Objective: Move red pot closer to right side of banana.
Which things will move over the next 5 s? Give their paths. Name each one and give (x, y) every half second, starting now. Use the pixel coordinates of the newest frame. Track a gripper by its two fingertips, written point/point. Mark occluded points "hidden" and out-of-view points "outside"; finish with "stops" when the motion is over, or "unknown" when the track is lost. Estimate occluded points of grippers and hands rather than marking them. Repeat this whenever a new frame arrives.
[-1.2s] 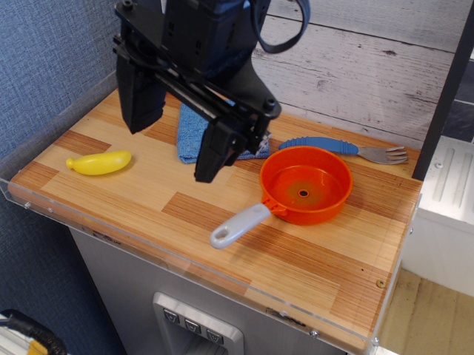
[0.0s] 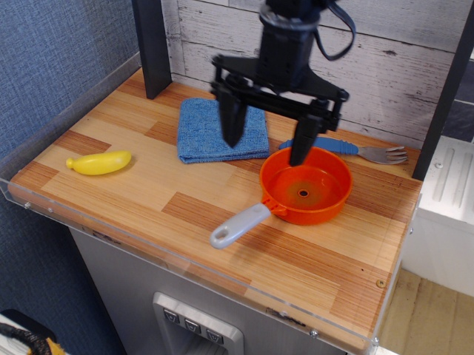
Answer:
red pot with gray handle: (298, 189) (298, 189) (298, 189) (300, 191) (303, 195) (255, 163) (200, 177) (175, 189) (168, 193) (164, 193) (164, 193)
black robot gripper: (232, 146)/(295, 164) (239, 163)/(299, 178) (247, 180)/(302, 192) (254, 190)/(293, 197) (261, 195)/(276, 195) (211, 169)/(227, 166) (159, 193)/(174, 187) (135, 210)/(150, 202) (121, 215)/(145, 205) (99, 205)/(145, 192) (84, 177)/(145, 166)

